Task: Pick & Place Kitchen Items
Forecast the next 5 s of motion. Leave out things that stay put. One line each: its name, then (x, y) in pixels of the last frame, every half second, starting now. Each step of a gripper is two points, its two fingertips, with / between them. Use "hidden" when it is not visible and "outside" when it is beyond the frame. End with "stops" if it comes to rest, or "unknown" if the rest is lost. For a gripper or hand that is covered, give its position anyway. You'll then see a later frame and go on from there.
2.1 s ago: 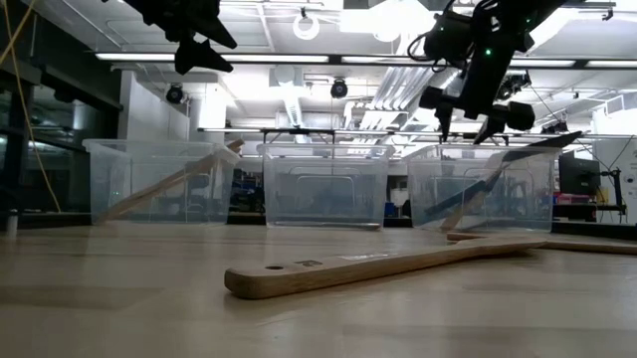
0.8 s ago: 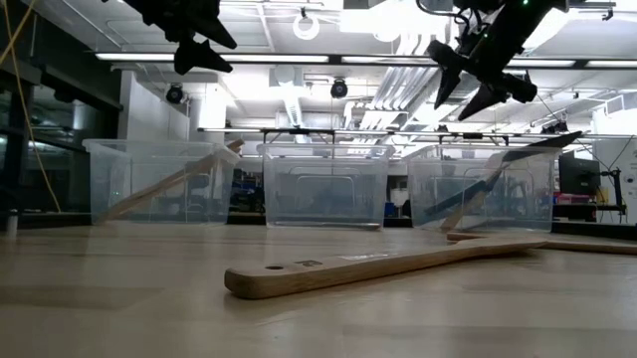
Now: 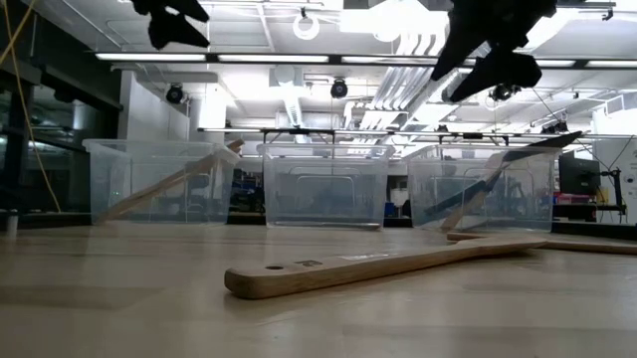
flat wooden spatula: (567, 245) (567, 245) (567, 245) (567, 245) (567, 245) (567, 245) (567, 245) (568, 245) (571, 241) (572, 219) (557, 190)
robot's left gripper: (209, 45)/(208, 22) (179, 33)/(176, 8) (163, 33)/(160, 8) (158, 33)/(155, 8) (158, 33)/(156, 7) (158, 33)/(156, 7) (158, 33)/(156, 7) (158, 35)/(158, 9) (159, 35)/(159, 10) (160, 34)/(160, 9) (168, 35)/(169, 9)
robot's right gripper: (435, 81)/(452, 100) (467, 91)/(477, 116) (594, 153)/(596, 163) outside outside outside outside outside outside outside (615, 200)/(616, 201)

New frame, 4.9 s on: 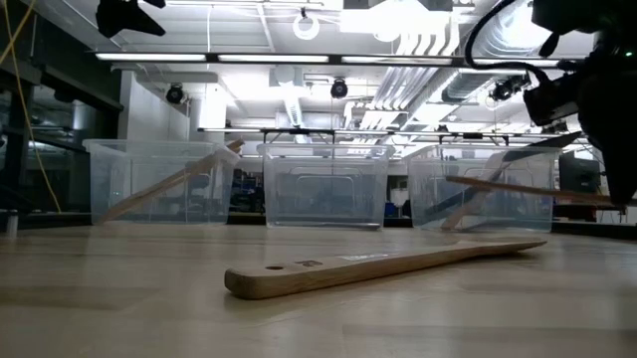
flat wooden spatula: (559, 194) (545, 175) (506, 147) (410, 91) (391, 67) (376, 49) (376, 50) (363, 52) (357, 54) (357, 57) (356, 60)
robot's left gripper: (165, 34)/(166, 9) (186, 36)/(190, 11) (236, 34)/(243, 8) (279, 27)/outside (304, 13)/outside (331, 11)/outside (357, 20)/outside (358, 23)/outside (358, 27)/outside (358, 34)/(365, 7) (360, 26)/(363, 15)
robot's right gripper: (621, 203)/(622, 204) (582, 184)/(582, 187) (470, 126)/(471, 132) (394, 68)/(395, 75) (371, 31)/(370, 40) (371, 31)/(371, 40) (374, 32)/(372, 41) (370, 31)/(369, 40) (346, 38)/(345, 46) (348, 38)/(347, 47) (350, 34)/(349, 43)

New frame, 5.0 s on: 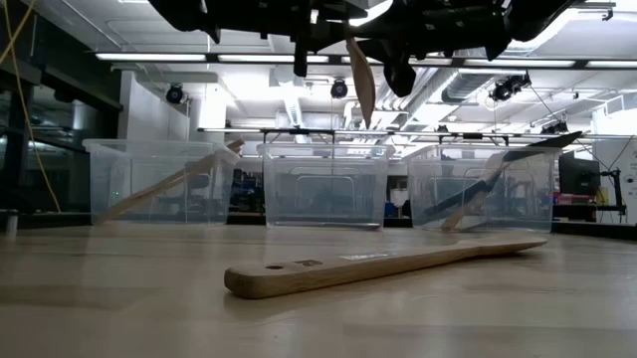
flat wooden spatula: (356, 60) (354, 60) (326, 25) (280, 56) (240, 79) (201, 89) (181, 114) (165, 134) (159, 150) (156, 173) (159, 181)
robot's left gripper: (360, 26)/(363, 15) (360, 26)/(363, 15) outside (291, 27)/(295, 20) (253, 53)/(259, 52) (216, 68)/(223, 71) (204, 95)/(210, 99) (185, 118)/(192, 123) (185, 134)/(191, 139) (184, 141)/(191, 147) (181, 132)/(193, 143)
robot's right gripper: (350, 34)/(349, 43) (363, 33)/(359, 66) (398, 34)/(392, 69) (399, 42)/(396, 74) (391, 67)/(401, 91) (392, 74)/(405, 95) stops

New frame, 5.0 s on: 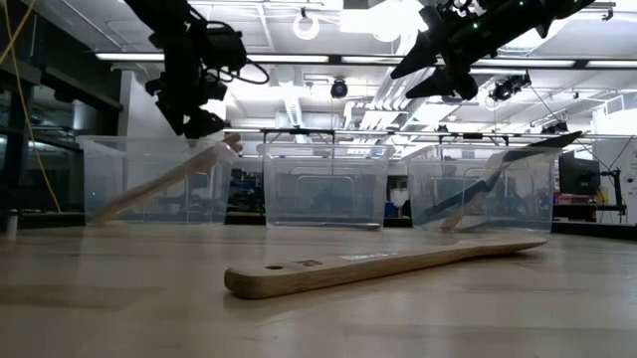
robot's left gripper: (181, 132)/(193, 143) (207, 116)/(221, 121) (236, 92)/(251, 90) (264, 61)/(279, 51) (276, 56)/(291, 43) (272, 58)/(287, 45) (231, 58)/(243, 46) (214, 42)/(221, 29) stops
robot's right gripper: (393, 76)/(406, 95) (396, 82)/(409, 99) (396, 74)/(406, 93) (414, 47)/(416, 69) (441, 45)/(431, 75) (488, 60)/(458, 87) (496, 81)/(454, 112) (476, 132)/(425, 146) (496, 218)/(432, 216) (487, 239)/(427, 229) (490, 264)/(441, 255)

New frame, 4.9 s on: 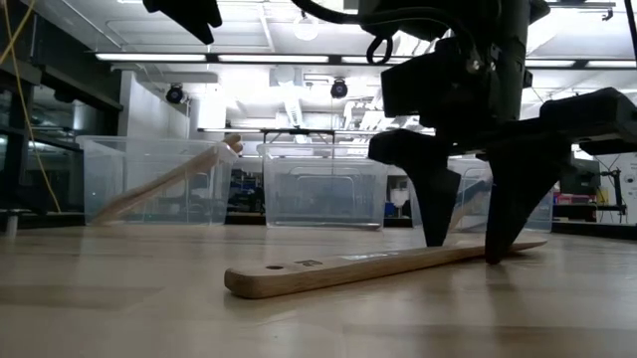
wooden spoon with handle hole: (386, 266) (391, 266) (396, 261) (443, 220) (470, 136) (440, 83) (408, 51) (382, 29) (366, 29) (354, 35) (356, 36)
robot's left gripper: (211, 41)/(219, 26) (211, 41)/(218, 25) (211, 41)/(218, 25) (214, 40)/(221, 25) (221, 38)/(228, 29) (259, 10)/(269, 3) (301, 5)/outside outside outside outside outside
robot's right gripper: (488, 259)/(437, 249) (497, 276)/(468, 271) (495, 274)/(477, 271) (495, 220)/(481, 220) (495, 141)/(487, 143) (445, 85)/(443, 87) (389, 23)/(388, 27) outside/(372, 1) outside outside/(341, 3) outside/(341, 4)

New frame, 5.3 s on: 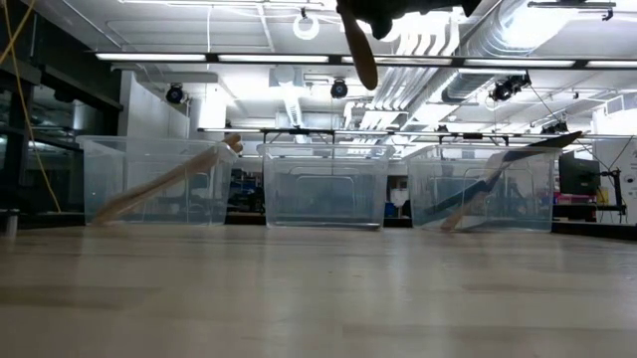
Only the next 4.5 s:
wooden spoon with handle hole: (356, 37) (337, 45) (293, 58) (267, 68) (242, 78) (230, 86) (221, 89) (202, 89) (182, 92) (163, 101)
robot's left gripper: outside outside outside (252, 11)/(259, 9) (238, 28)/(244, 26) (234, 38)/(239, 35) (228, 45)/(232, 43) (209, 34)/(214, 31) (190, 45)/(195, 43) (178, 65)/(184, 65)
robot's right gripper: outside/(340, 7) outside/(352, 12) (369, 21)/(369, 36) (398, 41)/(395, 62) (423, 29)/(422, 60) (450, 30)/(446, 66) (466, 38)/(459, 75) (475, 60)/(470, 95) (480, 66)/(477, 100) (480, 67)/(477, 99)

